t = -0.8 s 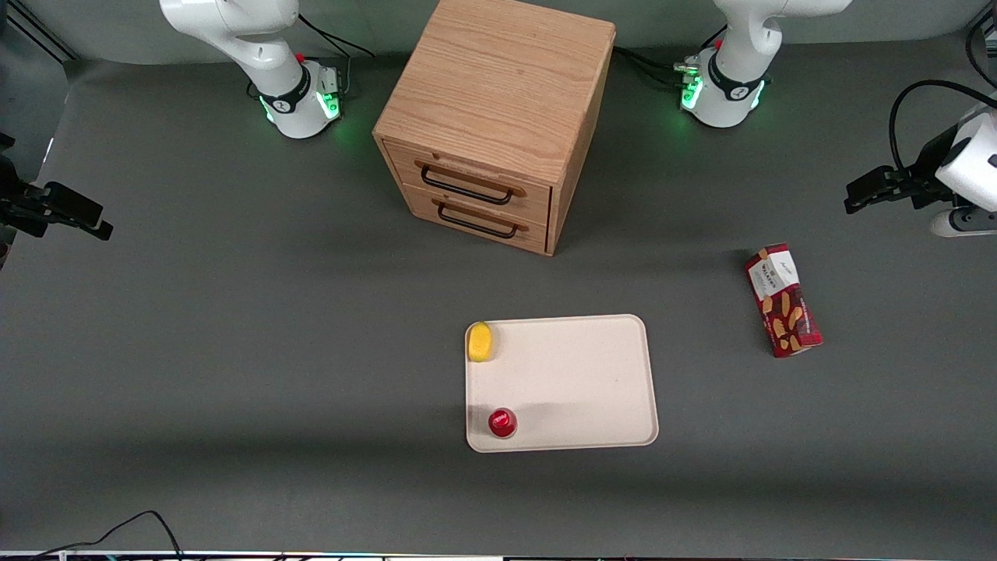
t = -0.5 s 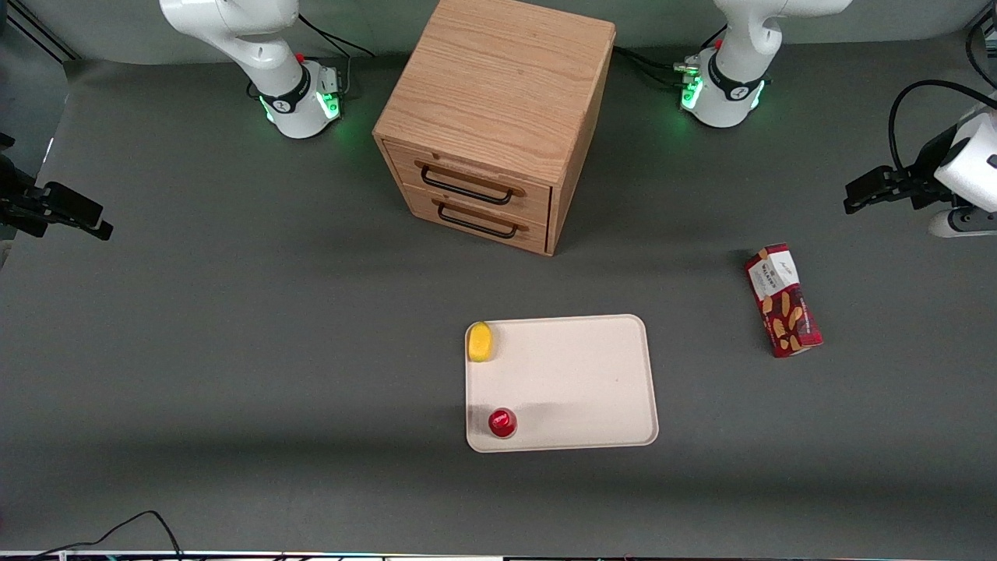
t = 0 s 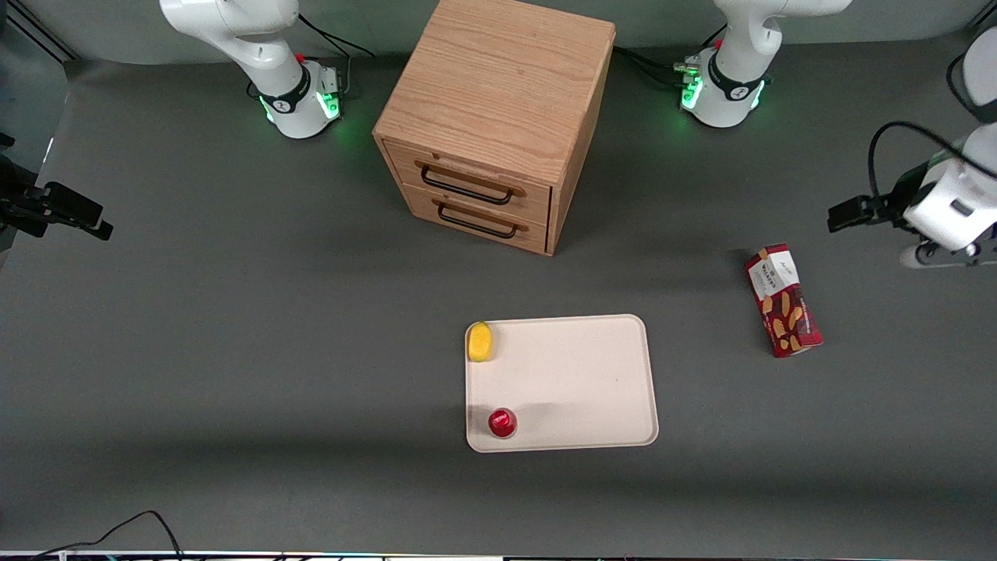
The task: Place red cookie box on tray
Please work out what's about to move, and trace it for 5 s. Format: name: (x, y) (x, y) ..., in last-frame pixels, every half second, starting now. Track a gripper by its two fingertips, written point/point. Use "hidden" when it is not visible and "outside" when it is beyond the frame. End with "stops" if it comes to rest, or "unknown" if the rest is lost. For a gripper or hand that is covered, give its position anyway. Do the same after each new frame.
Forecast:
red cookie box: (784, 301) (784, 301) (784, 301) (784, 301) (782, 302) (794, 274) (768, 259) (722, 273) (661, 327) (649, 345) (641, 350)
gripper: (833, 225)/(892, 221) (799, 271)/(849, 265) (772, 300)/(817, 296) (770, 314)/(796, 311) (780, 314)/(786, 313) (790, 286)/(796, 286) (824, 238)/(832, 237) (700, 297)/(707, 294) (666, 348)/(672, 345) (653, 360)/(659, 357) (645, 364)/(650, 361)

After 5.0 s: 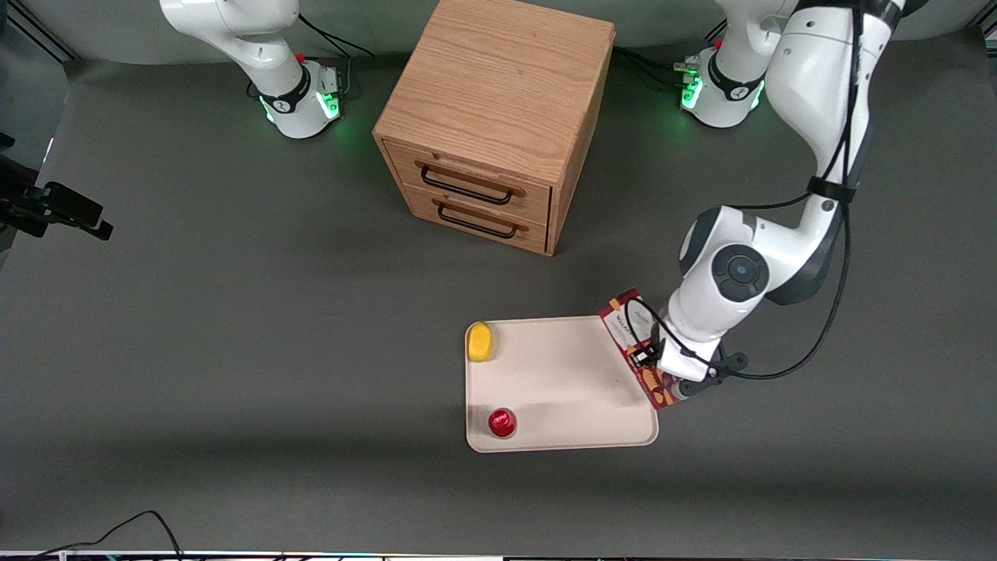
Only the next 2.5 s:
red cookie box: (642, 349) (631, 360) (625, 368) stops
gripper: (647, 363)/(652, 360) (631, 375)/(636, 373) (622, 385)/(639, 377) (626, 358)/(671, 340) (766, 288)/(825, 283) (829, 253)/(887, 251)

